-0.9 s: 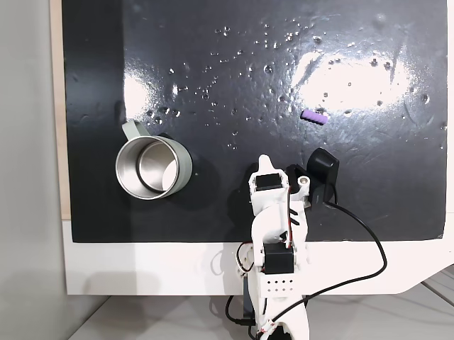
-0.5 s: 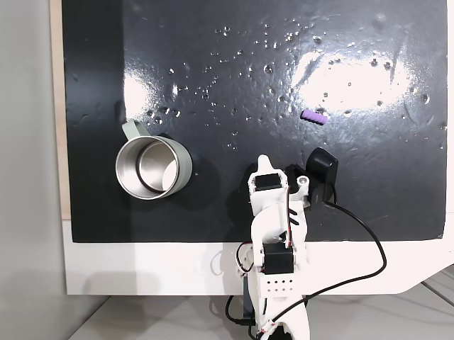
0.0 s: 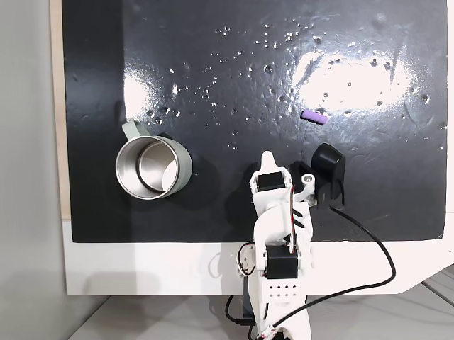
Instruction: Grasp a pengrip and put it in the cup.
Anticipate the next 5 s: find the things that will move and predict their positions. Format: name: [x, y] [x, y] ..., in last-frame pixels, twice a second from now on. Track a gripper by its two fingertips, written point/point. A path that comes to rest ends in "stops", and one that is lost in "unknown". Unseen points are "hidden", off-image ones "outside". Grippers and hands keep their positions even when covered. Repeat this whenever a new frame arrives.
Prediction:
purple pen grip: [314, 117] [314, 117] hidden hidden hidden hidden [309, 132] hidden hidden hidden hidden
gripper: [273, 154]/[273, 154] [280, 131]/[280, 131] [294, 117]/[295, 116] [306, 120]/[318, 100] [307, 131]/[319, 108] [309, 134]/[320, 112] [308, 135]/[309, 133] [297, 127]/[297, 126] [210, 130]/[209, 130] [148, 165]/[148, 164] [148, 166]/[118, 141]

